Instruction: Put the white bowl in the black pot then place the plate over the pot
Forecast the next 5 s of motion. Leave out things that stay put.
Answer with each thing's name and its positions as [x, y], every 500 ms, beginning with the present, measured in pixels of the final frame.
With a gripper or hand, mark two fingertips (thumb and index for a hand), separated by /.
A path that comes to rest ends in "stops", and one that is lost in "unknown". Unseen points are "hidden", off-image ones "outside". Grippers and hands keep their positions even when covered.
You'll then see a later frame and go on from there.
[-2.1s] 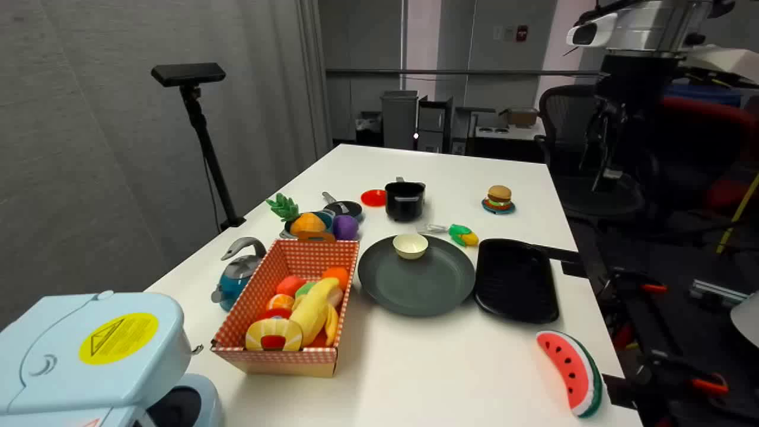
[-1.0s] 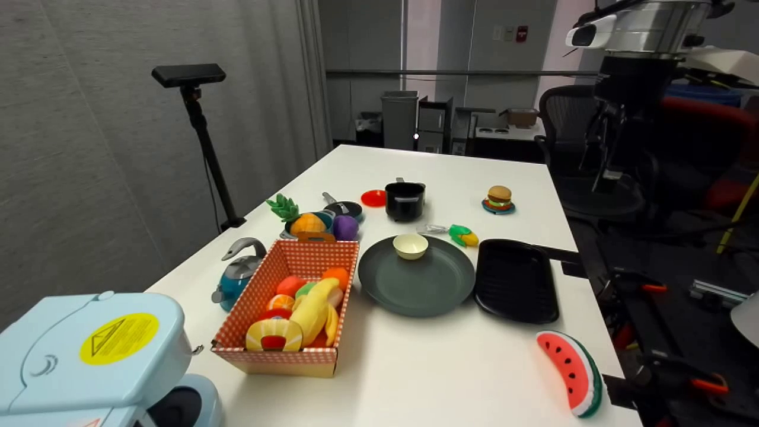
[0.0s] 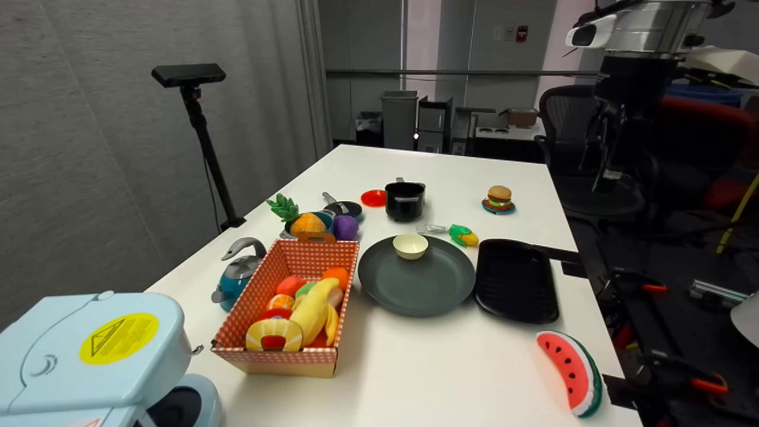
black robot gripper: [596, 191]/[584, 170] [596, 191]/[584, 170] [596, 191]/[584, 170] [594, 192]/[581, 171] [576, 198]/[565, 176] [532, 208]/[526, 184] [490, 214]/[489, 189] [462, 220]/[463, 195] [435, 226]/[437, 200] [415, 236]/[421, 210] [406, 245]/[414, 221]
operator's hand: outside outside outside outside outside outside outside outside [738, 159]/[732, 173] [727, 166]/[722, 180] [717, 174]/[713, 187]

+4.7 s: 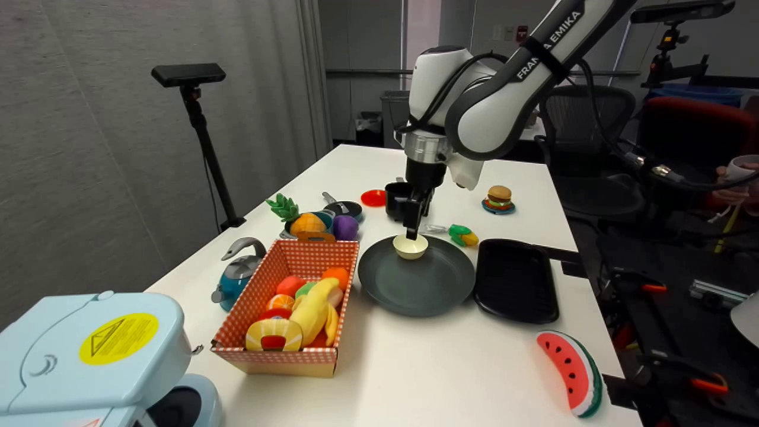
small white bowl: [410, 246] [410, 246] [410, 246] [410, 246] [410, 246] [412, 246] [409, 244] [405, 237] [404, 222] [404, 204] [411, 189]
black robot gripper: [412, 240]/[417, 213] [403, 247]/[412, 225] [401, 256]/[411, 233] [400, 264]/[410, 240] [400, 264]/[410, 244] [403, 260]/[408, 249] [400, 255]/[403, 249] [395, 246]/[398, 242] [392, 230]/[396, 226] [391, 210]/[395, 206] [398, 194]/[401, 190]
operator's hand: [722, 170]/[717, 183] [714, 176]/[711, 189] [717, 182]/[712, 196] [719, 189]/[715, 203] [716, 190]/[713, 204] [715, 190]/[713, 204] [723, 177]/[719, 191] [734, 159]/[730, 174] [737, 142]/[733, 157] [736, 128]/[733, 142] [726, 124]/[724, 137]

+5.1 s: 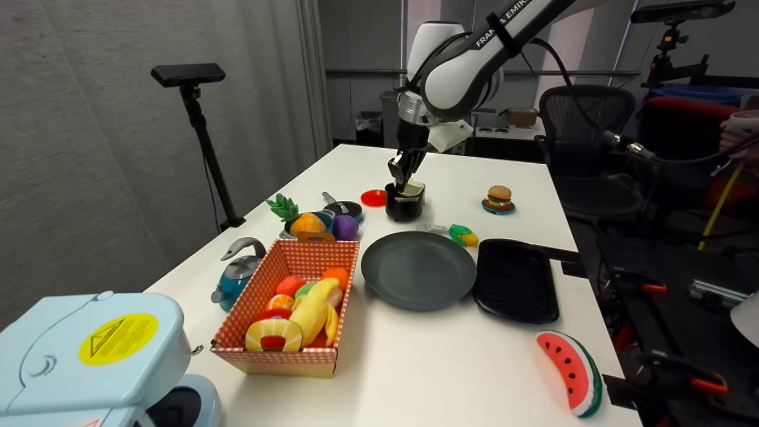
black robot gripper: [398, 192]/[402, 189] [404, 182]/[408, 179] [400, 178]/[403, 175] [395, 177]/[398, 173] [392, 180]/[397, 176] [389, 182]/[400, 177] [386, 187]/[405, 179] [385, 199]/[404, 189] [384, 210]/[402, 199] [393, 222]/[412, 208] [407, 229]/[427, 214]
operator's hand: [725, 123]/[722, 136] [703, 127]/[702, 140] [688, 129]/[688, 142] [679, 132]/[680, 145] [673, 132]/[680, 149] [673, 132]/[683, 150] [684, 138]/[691, 154] [703, 150]/[704, 165] [721, 162]/[717, 176] [737, 162]/[733, 176] [744, 163]/[740, 178]

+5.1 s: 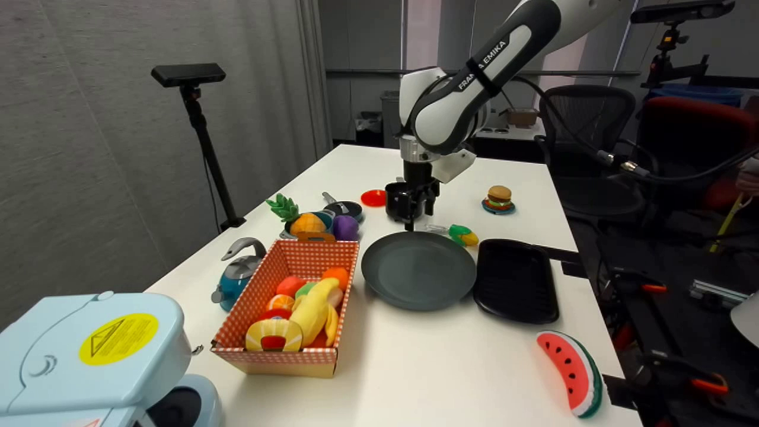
dark gray plate: [419, 270] [419, 270] [419, 270] [419, 270] [419, 270] [418, 270] [410, 264] [406, 257] [401, 249] [393, 240] [385, 226]
black robot gripper: [409, 230]/[429, 215] [411, 231]/[430, 215] [417, 237]/[435, 219] [421, 241]/[438, 224] [422, 244]/[438, 228] [425, 248]/[431, 238] [425, 242]/[428, 236] [420, 228]/[424, 223] [416, 214]/[419, 209] [411, 203]/[415, 198] [405, 190]/[409, 186]
operator's hand: [745, 164]/[740, 178] [739, 171]/[733, 186] [739, 177]/[733, 191] [737, 180]/[732, 194] [733, 186]/[728, 200] [732, 190]/[727, 203] [729, 172]/[726, 190] [732, 158]/[728, 174] [734, 143]/[730, 158] [728, 130]/[724, 144] [723, 118]/[719, 132]

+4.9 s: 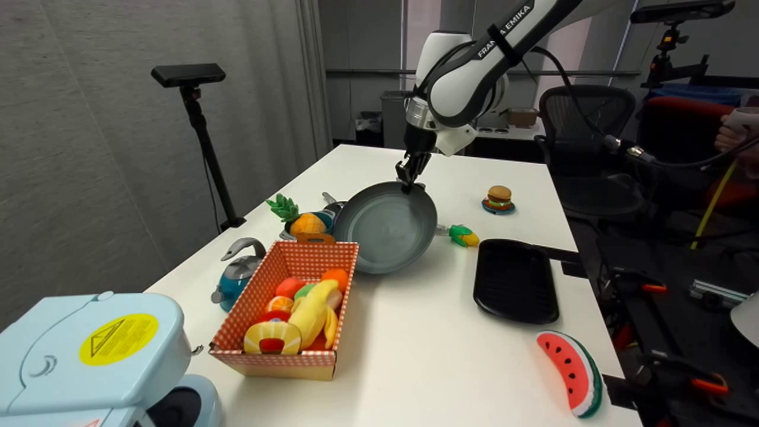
dark gray plate: [385, 228] [382, 211] [377, 193] [371, 176] [372, 169] [377, 172] [382, 175] [390, 182] [398, 190] [401, 197] [422, 220]
black robot gripper: [406, 192]/[409, 187] [404, 179]/[408, 174] [404, 166]/[408, 162] [403, 154]/[408, 150] [406, 150]/[411, 147] [412, 154]/[417, 151] [418, 159]/[422, 155] [425, 166]/[429, 162] [433, 175]/[437, 171] [437, 181]/[444, 179] [436, 189]/[456, 187]
operator's hand: [725, 119]/[720, 133] [714, 113]/[710, 127] [713, 111]/[708, 126] [713, 110]/[707, 124] [719, 112]/[712, 126] [729, 117]/[723, 131] [740, 121]/[733, 137] outside outside outside [755, 147]/[753, 160]

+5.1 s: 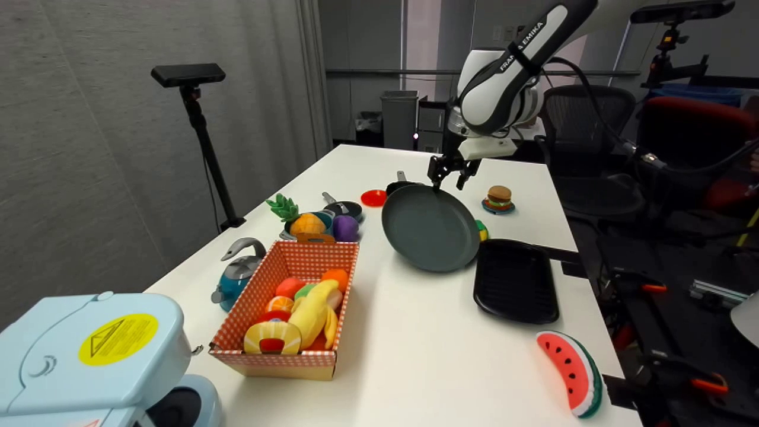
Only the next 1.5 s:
dark gray plate: [431, 228] [431, 234] [424, 253] [422, 255]
black robot gripper: [435, 192]/[460, 189] [435, 195]/[464, 190] [441, 205]/[467, 197] [465, 212]/[484, 198]

